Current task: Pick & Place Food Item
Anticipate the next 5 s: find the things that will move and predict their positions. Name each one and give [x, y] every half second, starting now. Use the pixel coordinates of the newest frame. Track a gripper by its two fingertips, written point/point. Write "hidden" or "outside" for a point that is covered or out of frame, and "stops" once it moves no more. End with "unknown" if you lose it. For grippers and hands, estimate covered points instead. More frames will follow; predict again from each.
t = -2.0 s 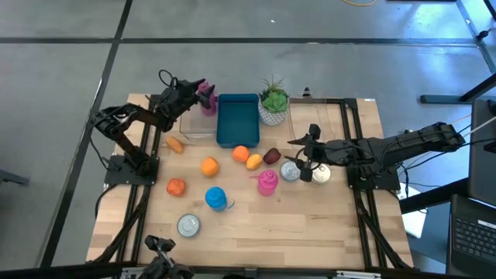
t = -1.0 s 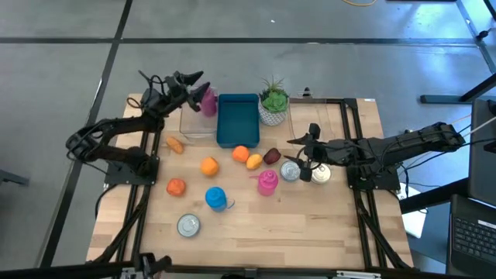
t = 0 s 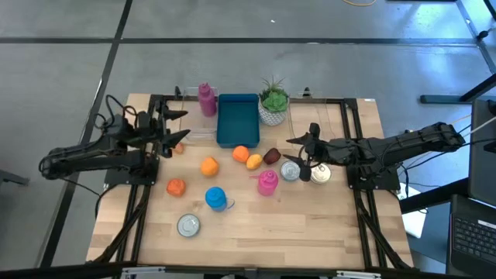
robot's left gripper: [193, 114]/[196, 130] [205, 143]/[204, 161] [207, 155]/[204, 174] [210, 144]/[212, 162] [172, 96]/[187, 109] [172, 103]/[182, 118] [174, 118]/[183, 130] [167, 119]/[176, 132] [163, 122]/[173, 133] [168, 133]/[177, 143] [169, 136]/[176, 146]
robot's right gripper: [283, 155]/[286, 141] [277, 157]/[280, 144] [271, 162]/[272, 147] [271, 161]/[272, 146] [271, 161]/[272, 146] [271, 165]/[271, 150] [271, 166]/[271, 151] [272, 172]/[271, 157] [274, 179]/[272, 164] [277, 190]/[274, 176] [278, 191]/[275, 176]

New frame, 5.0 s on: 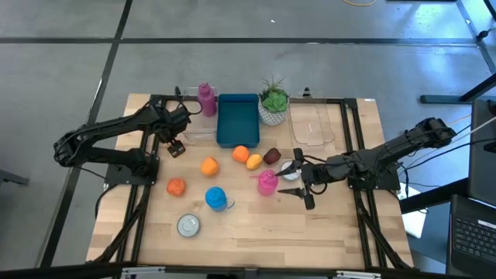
orange bread roll: [174, 144] [174, 144] [176, 146] [176, 146] [177, 146] [177, 146] [178, 146] [178, 148] [182, 147] [199, 135] [213, 131]
robot's left gripper: [169, 136]/[176, 146] [169, 131]/[173, 144] [175, 134]/[176, 147] [174, 138]/[175, 151] [175, 138]/[176, 151] [173, 142]/[174, 154] [177, 144]/[177, 150] [173, 149]/[173, 154] [177, 150]/[177, 155] [199, 132]/[199, 137] [217, 126]/[215, 133]
robot's right gripper: [278, 191]/[275, 176] [278, 193]/[275, 178] [275, 183]/[273, 167] [272, 170]/[270, 154] [272, 167]/[270, 152] [272, 167]/[270, 152] [272, 167]/[270, 152] [272, 167]/[270, 152] [272, 167]/[270, 152] [271, 165]/[270, 150] [270, 161]/[270, 146]

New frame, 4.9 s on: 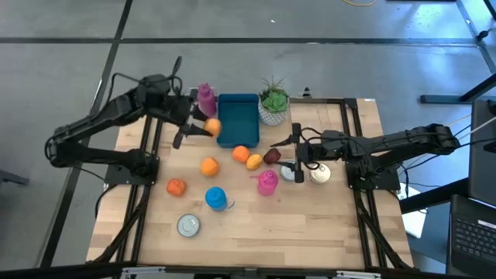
orange bread roll: [212, 127] [214, 145] [219, 153] [231, 151] [243, 148] [245, 146] [245, 145] [249, 142] [257, 140] [263, 140] [257, 140]
robot's left gripper: [215, 123]/[213, 130] [219, 144]/[216, 151] [220, 152]/[218, 159] [233, 145]/[232, 151] [245, 144]/[244, 151] [247, 142]/[247, 149] [247, 141]/[246, 151] [242, 134]/[239, 149] [235, 126]/[235, 139] [240, 128]/[241, 133] [245, 135]/[245, 142]
robot's right gripper: [271, 161]/[270, 146] [263, 168]/[262, 154] [251, 171]/[249, 159] [242, 164]/[243, 150] [242, 158]/[243, 144] [242, 154]/[243, 144] [242, 152]/[243, 144] [245, 149]/[246, 141] [266, 135]/[268, 128] [265, 142]/[268, 135] [262, 142]/[263, 134]

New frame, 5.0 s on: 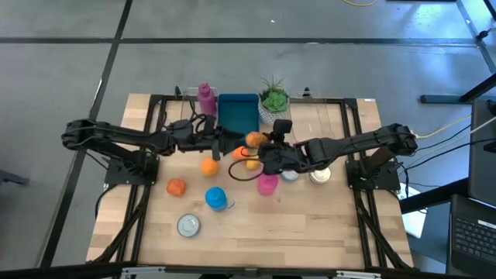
orange bread roll: [257, 140] [258, 140] [259, 140] [259, 139] [260, 140] [256, 139] [246, 136] [231, 136] [225, 144] [240, 152] [257, 158]
robot's left gripper: [245, 135]/[245, 142] [248, 132]/[252, 140] [257, 134]/[261, 143] [258, 136]/[260, 142] [258, 138]/[260, 143] [254, 135]/[256, 141] [244, 131]/[246, 138] [226, 128]/[227, 136] [218, 144]/[217, 152] [237, 150]/[238, 159] [256, 160]/[256, 169]
robot's right gripper: [262, 142]/[263, 134] [262, 141]/[263, 134] [264, 142]/[266, 134] [264, 141]/[266, 134] [264, 146]/[266, 135] [263, 152]/[266, 134] [275, 153]/[279, 134] [283, 156]/[288, 139] [283, 164]/[282, 148] [280, 158]/[277, 145] [279, 158]/[274, 147]

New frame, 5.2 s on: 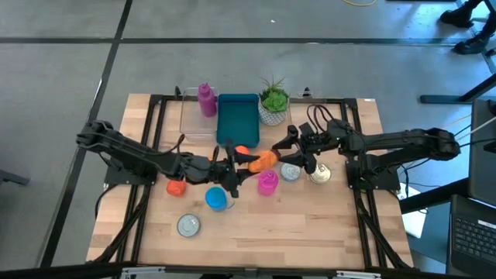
orange bread roll: [263, 161] [263, 161] [265, 158] [266, 156] [266, 156] [266, 155] [268, 152] [274, 146] [284, 139] [284, 138] [288, 133]
robot's left gripper: [259, 161]/[259, 170] [260, 162]/[260, 170] [261, 160]/[261, 168] [263, 156]/[263, 165] [263, 155]/[263, 164] [262, 155]/[263, 164] [261, 153]/[264, 168] [237, 132]/[246, 144] [224, 133]/[227, 148] [209, 136]/[212, 149] [181, 124]/[183, 137]
robot's right gripper: [277, 159]/[272, 147] [279, 162]/[271, 150] [279, 162]/[271, 150] [278, 162]/[269, 152] [270, 163]/[262, 152] [268, 161]/[263, 154] [268, 160]/[263, 152] [276, 150]/[272, 143] [285, 145]/[284, 137] stops

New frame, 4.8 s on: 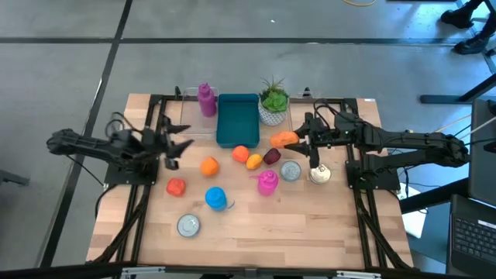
orange bread roll: [284, 139] [292, 125] [300, 111] [305, 103] [303, 103] [297, 104] [296, 107] [296, 107] [296, 107] [298, 115] [299, 119]
robot's right gripper: [284, 145]/[284, 137] [284, 135]/[286, 126] [298, 115]/[302, 107] [303, 103]/[307, 96] [300, 108]/[304, 101] [298, 106]/[300, 99] [296, 110]/[298, 103] [296, 110]/[297, 102] [295, 109]/[296, 100] [295, 110]/[297, 99] [298, 110]/[301, 99]

